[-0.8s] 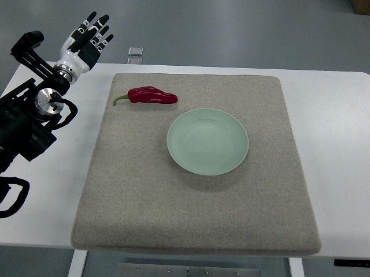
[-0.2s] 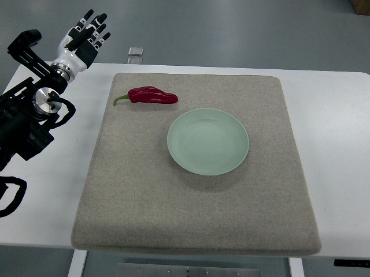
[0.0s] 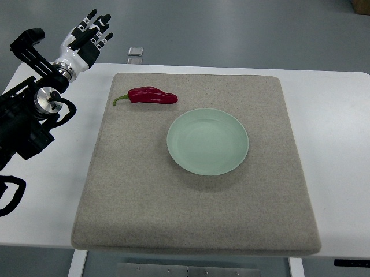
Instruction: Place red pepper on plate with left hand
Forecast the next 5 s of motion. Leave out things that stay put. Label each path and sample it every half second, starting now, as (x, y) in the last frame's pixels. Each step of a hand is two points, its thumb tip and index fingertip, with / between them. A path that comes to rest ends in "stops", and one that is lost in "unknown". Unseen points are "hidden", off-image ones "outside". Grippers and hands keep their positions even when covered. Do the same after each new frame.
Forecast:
red pepper: (149, 96) (149, 96) (149, 96) (149, 96) (149, 96) (149, 96) (149, 96) (146, 101) (146, 104) (169, 95) (199, 111)
left robot hand: (109, 16)/(95, 10) (129, 31)/(115, 12) (146, 59)/(138, 28) (149, 92)/(158, 53) (143, 101)/(161, 65) (144, 106)/(161, 74) (145, 111)/(162, 84) (147, 110)/(158, 96) (149, 110)/(158, 99) (172, 104)/(182, 92) (201, 119)/(214, 109)

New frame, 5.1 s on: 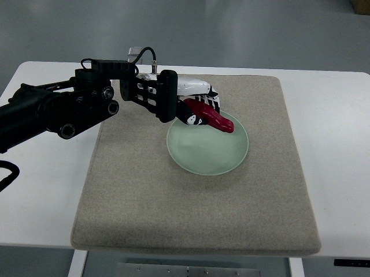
red pepper: (205, 114) (206, 125) (207, 135) stops
left robot hand: (206, 122)/(219, 113) (207, 133)/(220, 124) (208, 143)/(220, 134) (201, 131)/(214, 112) (189, 110)/(202, 75) (177, 88)/(185, 40) (151, 28)/(130, 2) (116, 8)/(92, 0) (123, 7)/(106, 1) (124, 13)/(109, 9) (124, 15)/(109, 12)

